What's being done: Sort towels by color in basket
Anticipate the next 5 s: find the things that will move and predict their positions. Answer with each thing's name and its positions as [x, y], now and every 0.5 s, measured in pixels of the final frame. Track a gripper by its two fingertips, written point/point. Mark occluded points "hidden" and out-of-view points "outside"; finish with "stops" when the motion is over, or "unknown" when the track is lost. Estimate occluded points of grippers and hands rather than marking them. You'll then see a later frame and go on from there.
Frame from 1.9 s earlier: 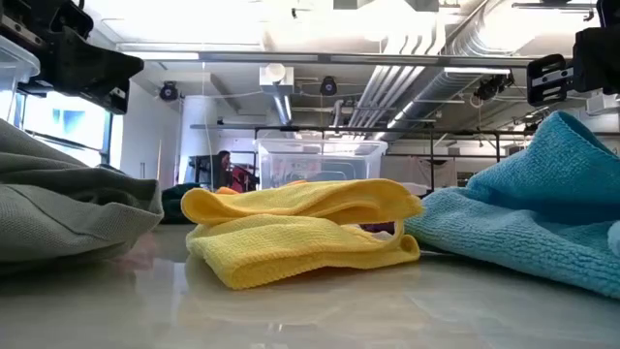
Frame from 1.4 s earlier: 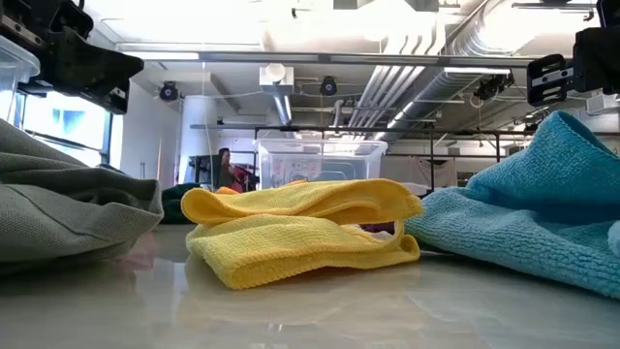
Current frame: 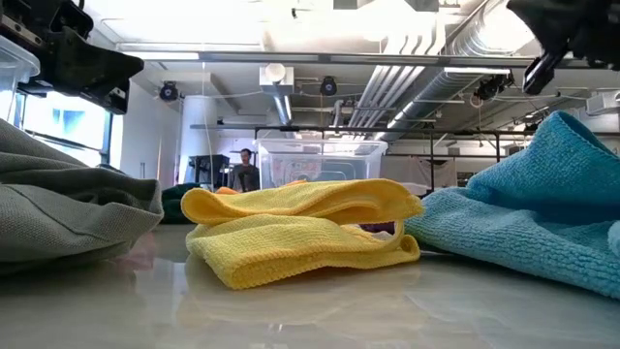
purple towel: [412, 217] [412, 217] [412, 217] [410, 210] [404, 172] [398, 135] [387, 107] [360, 116] [334, 125] [321, 145] [330, 179]
robot's right gripper: [509, 2]/[509, 2] [490, 0]/[490, 1] [460, 88]/[459, 107] [448, 202]/[443, 204] [440, 247]/[441, 246] [408, 183]/[409, 184] [350, 52]/[351, 54] [336, 9]/[337, 11] [312, 74]/[313, 75] [308, 138]/[308, 138] [321, 174]/[321, 174]

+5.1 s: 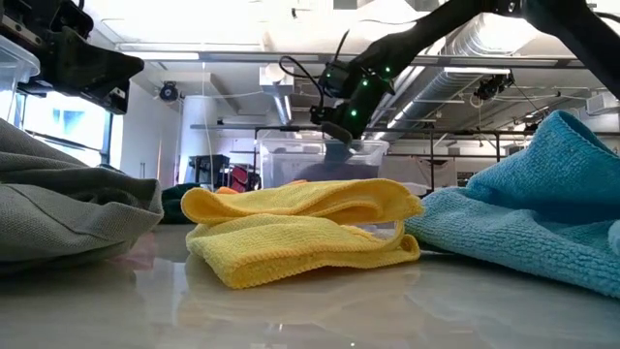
purple towel: [332, 186] [334, 189] [332, 197] [331, 206] stops
robot's right gripper: [323, 176]/[324, 176] [325, 180]/[326, 180] [319, 172]/[323, 171] [311, 146]/[315, 146] [318, 123]/[325, 130] [331, 70]/[338, 83] [369, 40]/[381, 61] [426, 66]/[439, 89] [497, 145]/[511, 168] [571, 200]/[589, 216] [592, 152]/[587, 177]

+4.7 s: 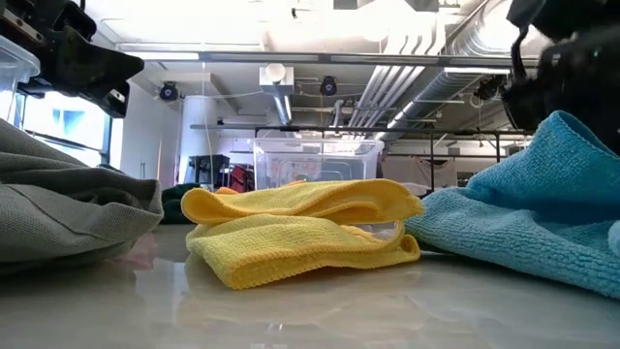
yellow towel: [301, 231] [301, 231] [301, 231] [301, 231] [301, 231] [301, 231] [301, 231] [301, 231] [299, 232] [293, 235] [289, 236]
robot's left gripper: [141, 65]/[141, 65] [141, 65]/[141, 65] [141, 65]/[141, 65] [140, 28]/[140, 28] [155, 30]/[155, 30] [172, 46]/[172, 46] [205, 71]/[201, 62] [217, 83]/[191, 59] [296, 121]/[278, 97] [313, 213]/[288, 212] [293, 273]/[277, 283]
robot's right gripper: [582, 171]/[591, 194] [572, 152]/[574, 176] [556, 147]/[550, 171] [534, 142]/[534, 168] [528, 143]/[531, 168] [507, 148]/[512, 169] [509, 150]/[509, 169] [516, 153]/[512, 170] [534, 165]/[526, 179] stops

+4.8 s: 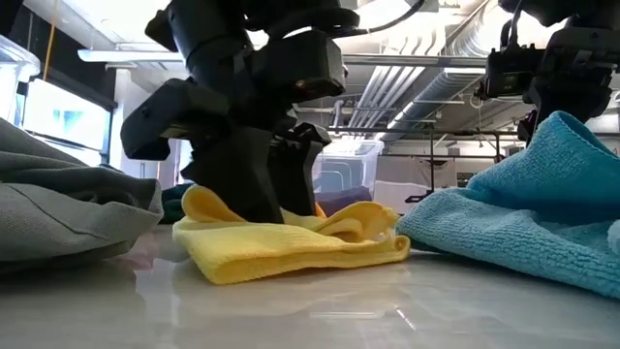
yellow towel: [290, 238] [288, 234] [306, 118] hidden hidden hidden hidden hidden hidden hidden hidden
robot's left gripper: [301, 259]/[269, 273] [292, 267]/[290, 268] [334, 97]/[334, 97] outside outside outside outside outside outside outside outside
robot's right gripper: [533, 166]/[528, 180] [531, 166]/[527, 180] [506, 159]/[509, 174] [489, 152]/[492, 167] [468, 141]/[474, 157] [467, 142]/[474, 157] [463, 141]/[470, 155] [463, 141]/[470, 155] [463, 141]/[470, 155] stops

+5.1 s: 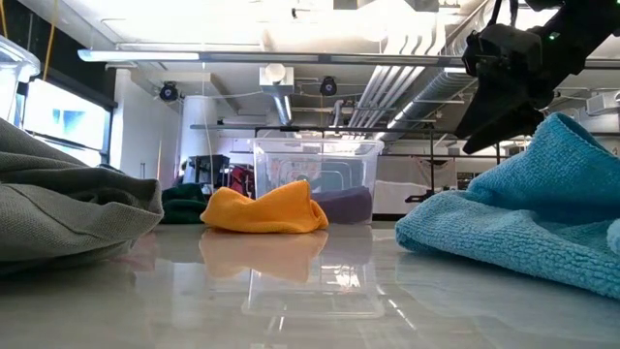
dark green towel: [170, 203] [170, 203] [170, 203] [170, 203] [170, 203] [170, 203] [170, 205] [170, 207] [168, 193] [183, 143] [232, 72]
robot's left gripper: outside outside [238, 18]/[250, 1] [201, 92]/[216, 88] [155, 151]/[182, 153] [143, 180]/[172, 185] [138, 211]/[163, 217] [156, 227]/[167, 231] [156, 201]/[157, 202] [193, 125]/[193, 125] [236, 51]/[236, 51]
robot's right gripper: [457, 139]/[465, 152] [457, 138]/[465, 152] [453, 134]/[462, 149] [452, 134]/[463, 150] [456, 135]/[464, 150] [443, 133]/[457, 147] [436, 139]/[453, 152] [437, 141]/[452, 153] stops

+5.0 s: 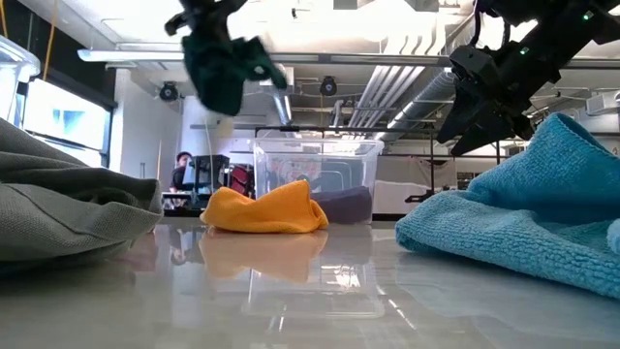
dark green towel: [227, 73] [300, 65] [320, 104] [317, 133] [315, 154] [316, 156] [315, 163] [315, 170] [315, 175] stops
robot's left gripper: [232, 54]/[233, 54] [299, 46]/[299, 46] [319, 86]/[320, 86] [316, 124]/[317, 124] [308, 128]/[318, 126] [305, 129]/[319, 126] [304, 123]/[322, 116] [318, 106]/[330, 100] [328, 84]/[333, 81] [314, 28]/[316, 25] [285, 87]/[285, 82]

